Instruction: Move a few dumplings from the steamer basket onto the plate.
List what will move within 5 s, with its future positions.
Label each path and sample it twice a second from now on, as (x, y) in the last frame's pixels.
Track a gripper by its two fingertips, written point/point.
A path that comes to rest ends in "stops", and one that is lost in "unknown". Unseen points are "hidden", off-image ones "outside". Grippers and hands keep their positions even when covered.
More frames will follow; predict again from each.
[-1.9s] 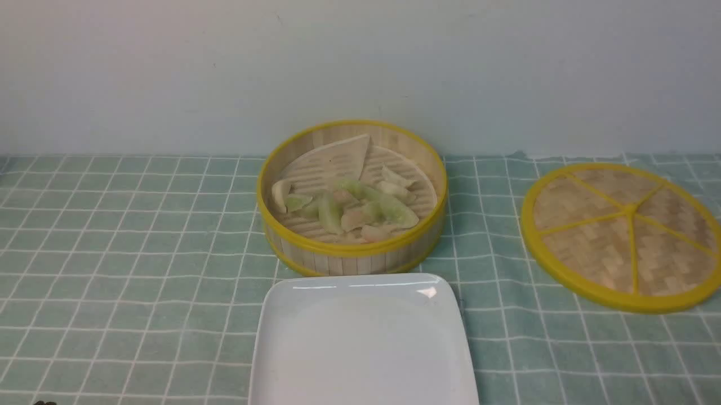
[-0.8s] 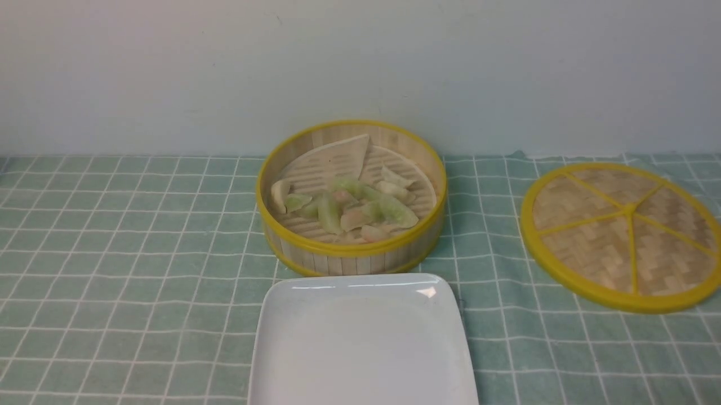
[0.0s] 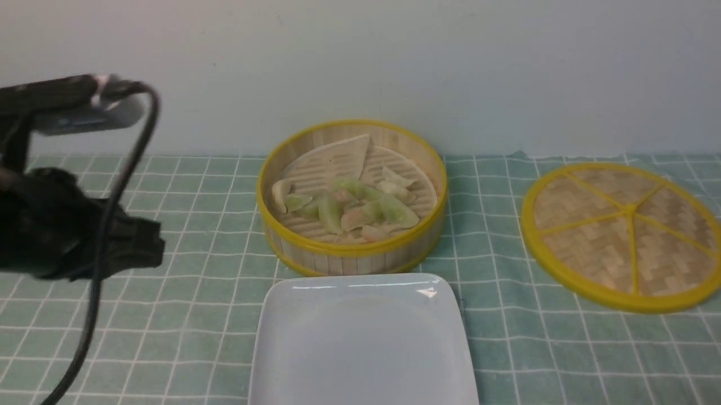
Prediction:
pale green dumpling: (299, 202) hidden hidden hidden (341, 180) (337, 193) (353, 325) (375, 366) stops
pale green dumpling: (315, 206) (315, 206) hidden hidden (315, 206) (315, 206) hidden hidden hidden (315, 206) (306, 185)
robot's left gripper: (154, 255)/(154, 255) (283, 218)/(283, 218) (280, 184)/(303, 203) (287, 187)/(306, 203) (319, 163)/(330, 171) (330, 166)/(343, 172) (348, 343)/(360, 351) (344, 300)/(379, 322) (310, 158)/(311, 159) (303, 171)/(329, 188) (309, 192)/(316, 196)

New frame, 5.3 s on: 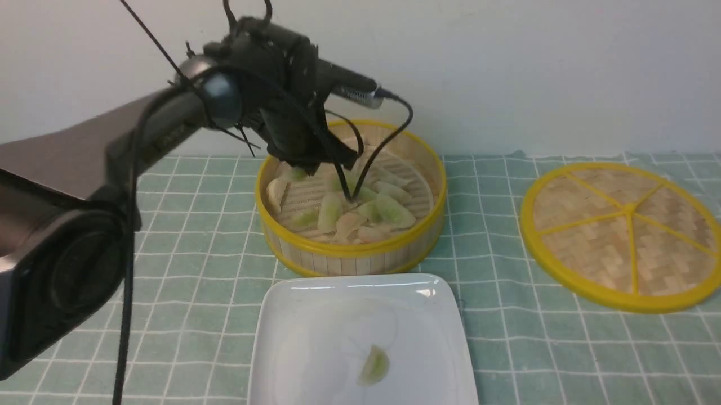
pale green dumpling: (300, 172) (321, 226) (343, 279) (365, 333) stops
robot's left gripper: (302, 165)/(311, 169) (352, 175)/(361, 179) (379, 329)/(391, 337) (388, 258)/(397, 263) (344, 119)/(344, 119) (250, 240)/(250, 240) (133, 246)/(133, 246) (49, 358)/(49, 358) outside stops

